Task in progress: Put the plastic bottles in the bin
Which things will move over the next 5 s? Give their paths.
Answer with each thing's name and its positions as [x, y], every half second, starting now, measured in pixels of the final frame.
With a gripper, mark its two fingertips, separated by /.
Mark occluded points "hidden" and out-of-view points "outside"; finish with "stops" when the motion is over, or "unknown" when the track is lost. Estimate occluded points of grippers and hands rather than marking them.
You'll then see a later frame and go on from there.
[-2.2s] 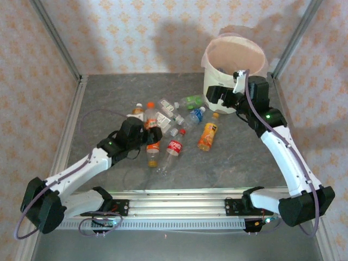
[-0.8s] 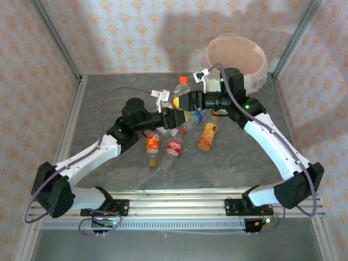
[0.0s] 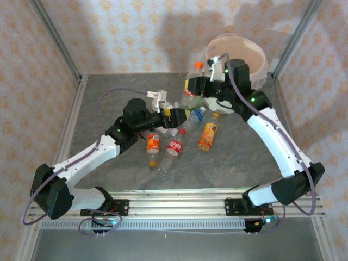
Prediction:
clear bottle with orange cap: [192, 86] [240, 57] [235, 66] [229, 74] hidden hidden hidden [227, 78] stops
orange-label bottle with yellow cap: [153, 148] [153, 148] [153, 148] [153, 148] [153, 148] [153, 148] [153, 148] [153, 148] [153, 146] [152, 143] [153, 138]
robot's left gripper: [178, 111]/[189, 112] [148, 118]/[165, 114] [132, 131]/[150, 123] [129, 137]/[147, 128] [130, 140]/[148, 131] [128, 141]/[146, 131] [136, 148]/[154, 142] [140, 156]/[157, 153] [143, 158]/[155, 157] [145, 157]/[154, 157] [148, 147]/[157, 147]
robot's right gripper: [187, 83]/[195, 83] [236, 48]/[246, 50] [235, 58]/[246, 60] [231, 56]/[251, 61] [232, 51]/[253, 57] [222, 68]/[244, 72] [218, 97]/[238, 102] [219, 96]/[237, 103] [219, 96]/[237, 103] [219, 96]/[237, 103] [219, 93]/[237, 100]

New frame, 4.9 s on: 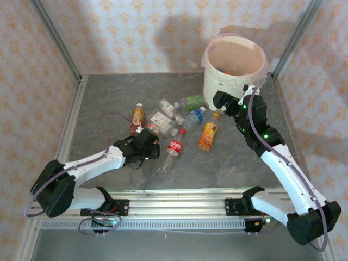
orange-label bottle with yellow cap: [152, 141] [156, 128] [169, 113] [176, 110] [178, 108] [181, 103] [212, 72] [241, 48] [235, 71] stops
robot's left gripper: [147, 150]/[156, 150] [154, 138]/[163, 138] [169, 124]/[176, 124] [179, 121]/[185, 123] [181, 120]/[187, 122] [180, 119]/[188, 121] [157, 119]/[173, 119] [137, 129]/[154, 125] [129, 134]/[146, 127] [126, 135]/[142, 127] [123, 140]/[139, 131]
robot's right gripper: [219, 93]/[237, 100] [215, 93]/[233, 99] [196, 98]/[209, 99] [177, 102]/[187, 101] [174, 99]/[180, 98] [176, 97]/[182, 96] [233, 40]/[240, 45] [247, 29]/[255, 36] [246, 27]/[260, 43] [243, 32]/[260, 45] [219, 71]/[242, 66]

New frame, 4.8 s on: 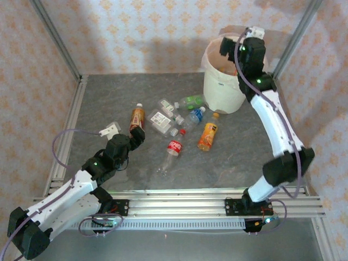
orange juice bottle: [208, 133] [208, 133] [208, 131] [208, 129] [209, 126] [209, 102] [209, 79] [224, 40] [233, 35] [229, 53] [222, 59]
robot's left gripper: [123, 138]/[139, 129] [124, 140]/[141, 131] [121, 142]/[136, 132] [119, 145]/[134, 134] [118, 146]/[133, 135] [118, 147]/[133, 136] [119, 147]/[134, 136] [120, 146]/[135, 135] [120, 148]/[135, 136] [123, 148]/[138, 137] [123, 149]/[139, 138]
robot's right gripper: [230, 40]/[253, 46] [207, 121]/[218, 103] [216, 151]/[212, 133] [210, 143]/[203, 126] [208, 145]/[204, 132] [198, 126]/[202, 114] [193, 92]/[203, 84] [216, 33]/[227, 36] [238, 17]/[248, 25] [227, 38]/[237, 45] [218, 48]/[227, 55]

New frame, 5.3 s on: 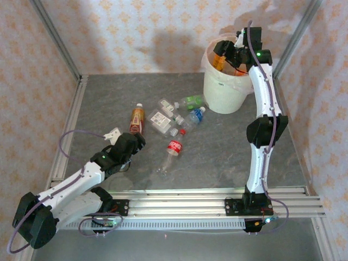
orange juice bottle: [219, 62] [220, 67] [221, 73] hidden hidden hidden hidden hidden hidden hidden hidden
red and gold tea bottle: [137, 120] [137, 120] [137, 120] hidden hidden hidden [135, 108] [164, 100] [176, 98] [183, 98] [195, 94]
robot's left gripper: [123, 149]/[139, 138] [125, 148]/[141, 137] [128, 145]/[144, 135] [125, 139]/[141, 129] [127, 127]/[145, 125] [129, 129]/[145, 130] [130, 128]/[140, 128] [155, 109]/[166, 112] [177, 109]/[186, 116] [177, 110]/[188, 116] [168, 105]/[188, 115]
robot's right gripper: [215, 50]/[224, 57] [212, 54]/[223, 60] [209, 53]/[223, 62] [217, 44]/[232, 53] [229, 60]/[247, 66] [230, 80]/[247, 86] [223, 87]/[239, 92] [193, 94]/[206, 96] [177, 96]/[189, 96] [179, 94]/[186, 95] [183, 91]/[191, 92]

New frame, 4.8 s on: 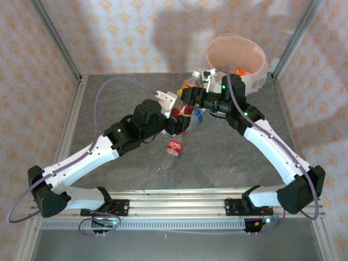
red and gold tea bottle: [186, 98] [207, 88] [233, 53] [240, 47] [235, 55] [229, 65] stops
robot's left gripper: [173, 107]/[189, 115] [147, 106]/[168, 108] [116, 118]/[136, 111] [105, 127]/[124, 117] [103, 130]/[123, 120] [106, 130]/[126, 121] [113, 129]/[134, 122] [129, 137]/[148, 130] [115, 146]/[134, 136] [109, 151]/[126, 139] [109, 152]/[126, 139]
robot's right gripper: [179, 93]/[186, 93] [202, 80]/[211, 83] [231, 42]/[240, 48] [240, 36]/[243, 46] [245, 37]/[246, 57] [254, 34]/[254, 55] [252, 30]/[258, 51] [223, 64]/[239, 70] [178, 139]/[185, 120] [173, 171]/[164, 153] [172, 171]/[161, 156]

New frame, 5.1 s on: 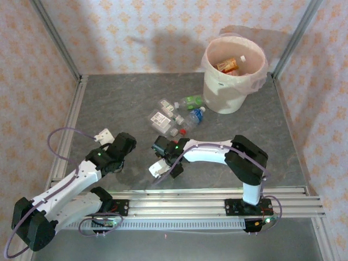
clear cola bottle with red label: [171, 152] [171, 146] [171, 140] [178, 120] [220, 63] [243, 41] [239, 54] [233, 68] [232, 69] stops
robot's left gripper: [109, 152]/[126, 139] [109, 151]/[126, 139] [110, 151]/[127, 139] [112, 152]/[129, 139] [114, 150]/[130, 138] [113, 150]/[130, 137] [111, 153]/[127, 139] [115, 152]/[130, 139] [115, 152]/[131, 139] stops
robot's right gripper: [172, 171]/[161, 158] [171, 170]/[165, 162] [161, 159]/[156, 151] [160, 123]/[161, 113] [218, 48]/[228, 46] [252, 13]/[261, 16] [235, 41]/[246, 41] [230, 40]/[252, 42] [227, 51]/[245, 54] [224, 64]/[232, 66] [224, 56]/[238, 61]

